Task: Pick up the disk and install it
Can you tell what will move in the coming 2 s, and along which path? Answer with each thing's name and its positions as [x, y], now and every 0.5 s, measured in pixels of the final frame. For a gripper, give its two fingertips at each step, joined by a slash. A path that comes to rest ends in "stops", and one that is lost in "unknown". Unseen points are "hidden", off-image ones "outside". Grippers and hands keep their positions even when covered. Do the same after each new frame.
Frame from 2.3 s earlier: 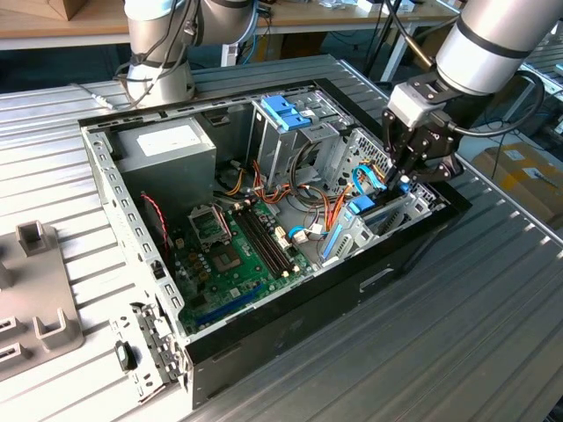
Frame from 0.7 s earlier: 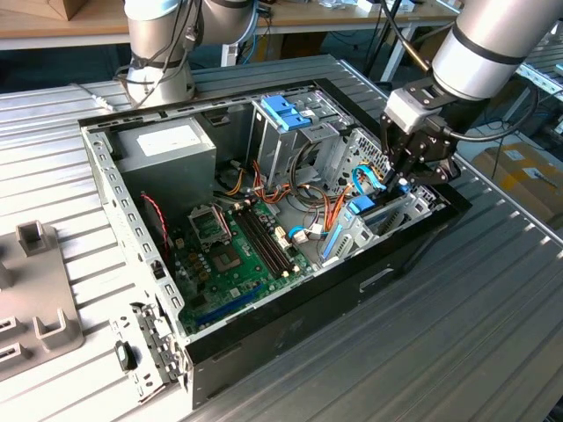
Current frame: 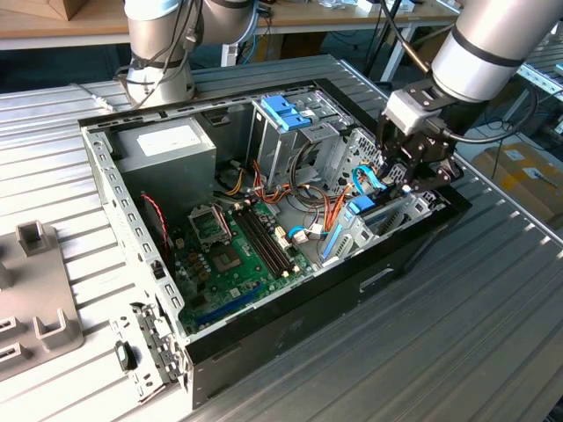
gripper: [385, 176]/[399, 192] [389, 169]/[404, 185] [393, 164]/[408, 180] stops

